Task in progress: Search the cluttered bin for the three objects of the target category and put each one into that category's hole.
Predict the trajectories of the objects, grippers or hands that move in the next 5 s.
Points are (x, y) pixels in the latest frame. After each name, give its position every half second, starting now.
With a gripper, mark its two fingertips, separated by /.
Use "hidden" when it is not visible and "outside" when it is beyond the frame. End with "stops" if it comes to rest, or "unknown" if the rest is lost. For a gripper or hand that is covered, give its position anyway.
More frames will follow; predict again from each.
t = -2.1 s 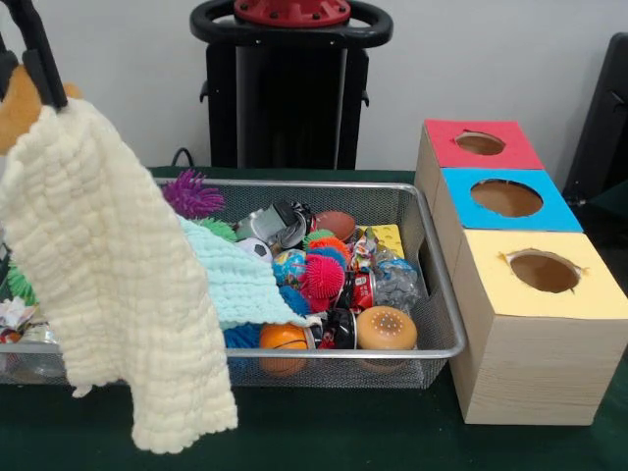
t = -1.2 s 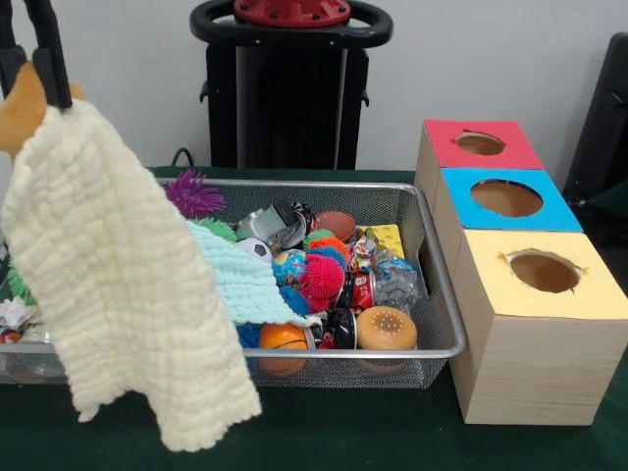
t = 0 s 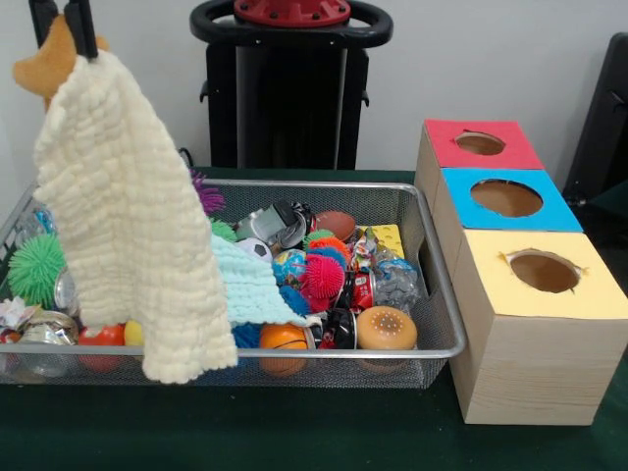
cream cloth: (132, 214) (164, 213) (187, 218) (213, 226) (234, 232) (236, 222) (229, 213) (234, 221) (264, 240) (279, 251) (297, 262)
brown plush monkey: (59, 66) (93, 71) (122, 82) (156, 97) (193, 104) (194, 94) (178, 84) (185, 92) (234, 116) (271, 131) (298, 152)
gripper: (54, 59)/(53, 59) (95, 60)/(94, 60) (116, 69)/(115, 69) (157, 85)/(156, 85) (199, 94)/(198, 94) (206, 82)/(206, 82) (165, 65)/(165, 65) (185, 80)/(185, 80) (235, 103)/(235, 103) (274, 115)/(273, 115) (301, 138)/(301, 138)

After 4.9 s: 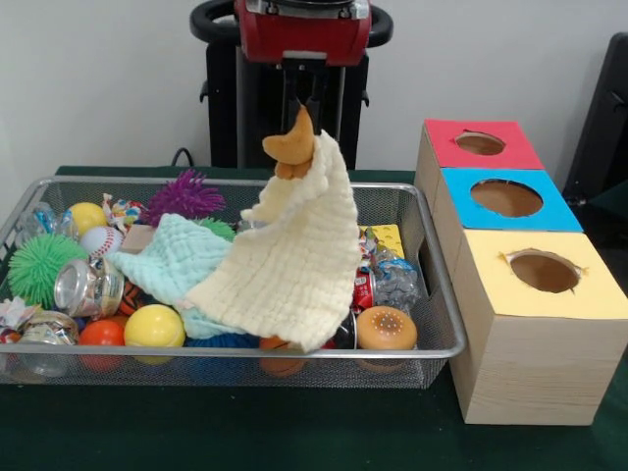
cream cloth: (293, 260) (307, 269) (305, 272) (304, 279) (303, 295) (302, 301) stops
brown plush monkey: (293, 147) (307, 168) (293, 180) (267, 239) (212, 379) (184, 430) stops
gripper: (293, 131)/(293, 131) (318, 158)/(318, 158) (300, 171)/(300, 171) (300, 167)/(254, 165) (287, 164)/(239, 160) (284, 174)/(235, 170) (282, 180)/(232, 175) (250, 195)/(195, 189) (169, 206)/(105, 197) (118, 220)/(49, 210) (120, 249)/(53, 239)

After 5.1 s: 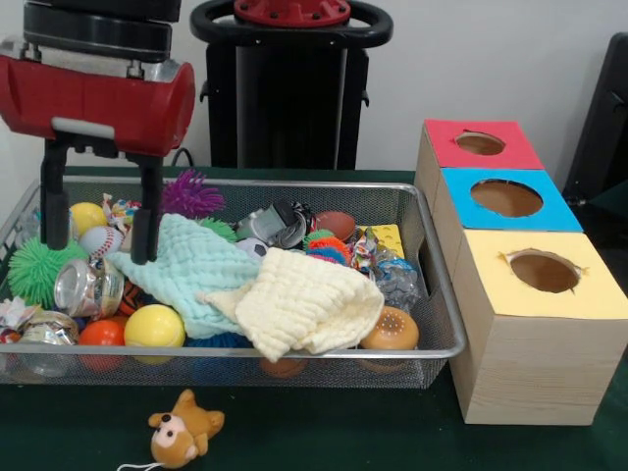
gripper: (122, 257)/(56, 247) (134, 290)/(72, 282) (130, 325)/(68, 317) (125, 374)/(63, 365) (124, 405)/(64, 397) (101, 425)/(43, 416) (92, 442)/(33, 433) (102, 448)/(43, 439) (117, 447)/(56, 439) (164, 451)/(101, 444) (201, 453)/(138, 448)

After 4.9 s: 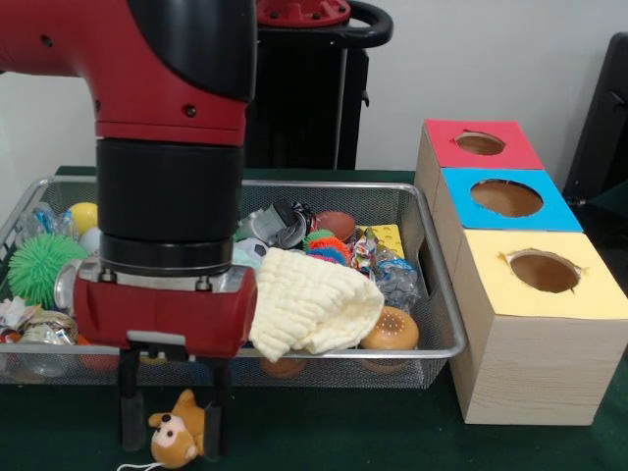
gripper: (199, 453)/(136, 448) (201, 451)/(138, 446) (214, 439)/(154, 434) (224, 447)/(168, 443) (230, 457)/(177, 453) (222, 456)/(170, 452) (203, 454)/(150, 450) (179, 453)/(126, 447) (179, 453)/(127, 448) (182, 454)/(130, 448) (187, 452)/(136, 447)

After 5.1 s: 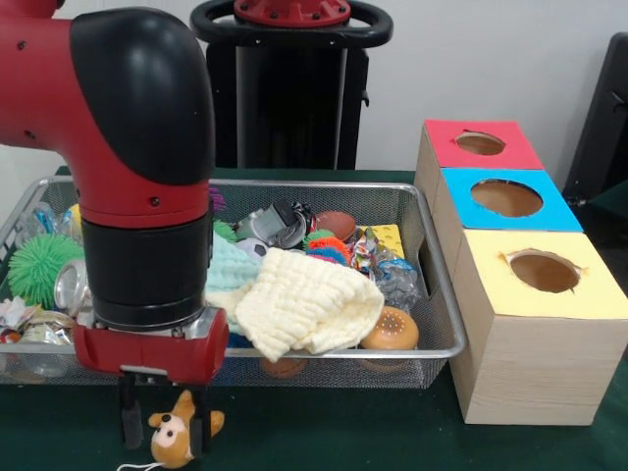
gripper: (188, 451)/(138, 446) (207, 440)/(160, 436) (218, 435)/(172, 431) (221, 436)/(176, 433) (228, 439)/(185, 436) (229, 439)/(186, 436) (226, 439)/(183, 435) (213, 431)/(168, 428) (195, 427)/(149, 423) (191, 427)/(145, 423) (198, 430)/(155, 426)

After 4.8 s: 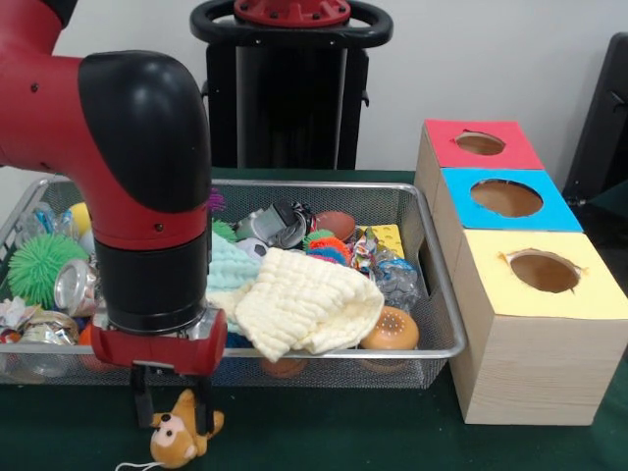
brown plush monkey: (182, 430) (184, 430) (184, 430) (181, 429) (178, 429) (178, 430) (175, 430) (171, 428) (154, 424) (131, 416) (116, 406)
gripper: (195, 429)/(150, 425) (203, 432)/(160, 428) (204, 433)/(161, 429) (201, 435)/(158, 431) (193, 435)/(150, 430) (169, 432)/(167, 432) (156, 430)/(156, 430) (151, 427)/(151, 427) (140, 422)/(140, 422) (106, 408)/(106, 408) (93, 400)/(93, 400)

